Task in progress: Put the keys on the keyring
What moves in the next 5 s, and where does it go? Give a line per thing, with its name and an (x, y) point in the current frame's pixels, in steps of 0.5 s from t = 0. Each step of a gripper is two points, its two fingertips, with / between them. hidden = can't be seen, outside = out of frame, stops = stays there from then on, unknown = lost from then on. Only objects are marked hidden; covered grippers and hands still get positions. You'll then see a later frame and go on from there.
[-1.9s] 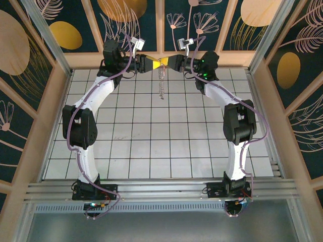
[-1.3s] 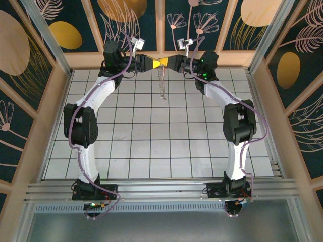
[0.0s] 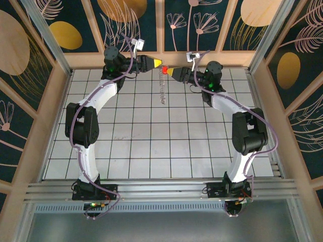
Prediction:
large metal keyring holder: (163, 82) (162, 80) (161, 77) (160, 76) (160, 76) (160, 75) (160, 74) (160, 75) (159, 75) (158, 75) (160, 73)
robot's right gripper: (168, 70)/(169, 70) (165, 70)/(167, 69) (162, 70)/(162, 70) (160, 72)/(160, 72) (157, 71)/(157, 71) (164, 86)/(165, 86) (171, 60)/(172, 60) (165, 54)/(165, 55) (161, 53)/(161, 54) stops

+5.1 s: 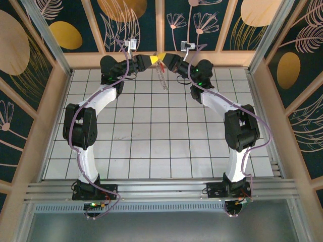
large metal keyring holder: (160, 72) (165, 75) (160, 81) stops
key with red tag: (161, 67) (163, 70) (166, 73) stops
robot's left gripper: (157, 58)/(157, 58) (158, 59)/(157, 59) (154, 52)/(155, 54) (156, 60)/(156, 61) (158, 62)/(158, 63) (158, 60)/(158, 62) (159, 61)/(159, 62) stops
robot's right gripper: (159, 55)/(159, 55) (161, 56)/(161, 56) (165, 61)/(165, 61) stops

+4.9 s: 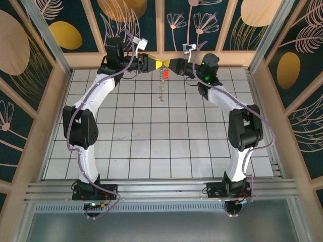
robot's left gripper: (160, 62)/(161, 63) (160, 62)/(161, 63) (161, 63)/(162, 64) (162, 64)/(162, 65) stops
robot's right gripper: (164, 62)/(164, 62) (165, 62)/(165, 62) (164, 62)/(164, 62) (164, 61)/(164, 61) (164, 60)/(164, 60) (172, 59)/(173, 60) (175, 71)/(177, 70) (169, 72)/(171, 70) (168, 72)/(168, 72) (166, 75)/(166, 75) (164, 76)/(164, 76)

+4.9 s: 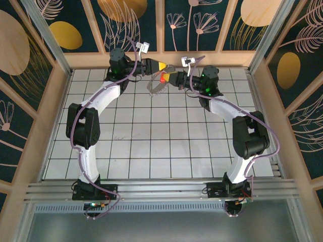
large metal keyring holder: (161, 81) (163, 82) (165, 83) (166, 84) (164, 82) (163, 82) (160, 98) (155, 110) (153, 111) stops
key with red tag: (163, 78) (165, 75) (166, 73) (168, 70) (167, 68) (165, 72) (158, 103) (152, 120) (147, 124) (142, 129) (141, 130)
robot's left gripper: (164, 65)/(164, 65) (164, 67)/(164, 67) (164, 68)/(164, 69) (164, 69)/(164, 69) (162, 66)/(163, 67) (150, 60)/(152, 61) (149, 64)/(151, 65) (148, 68)/(150, 68) (146, 67)/(151, 67) (105, 77)/(122, 76) (83, 113)/(101, 109)
robot's right gripper: (164, 76)/(164, 76) (167, 77)/(167, 77) (170, 69)/(170, 69) (170, 67)/(170, 67) (171, 64)/(171, 64) (166, 67)/(166, 67) (157, 108)/(157, 108) (151, 121)/(151, 121) (146, 115)/(152, 116) (193, 85)/(205, 89) (221, 104)/(237, 109)

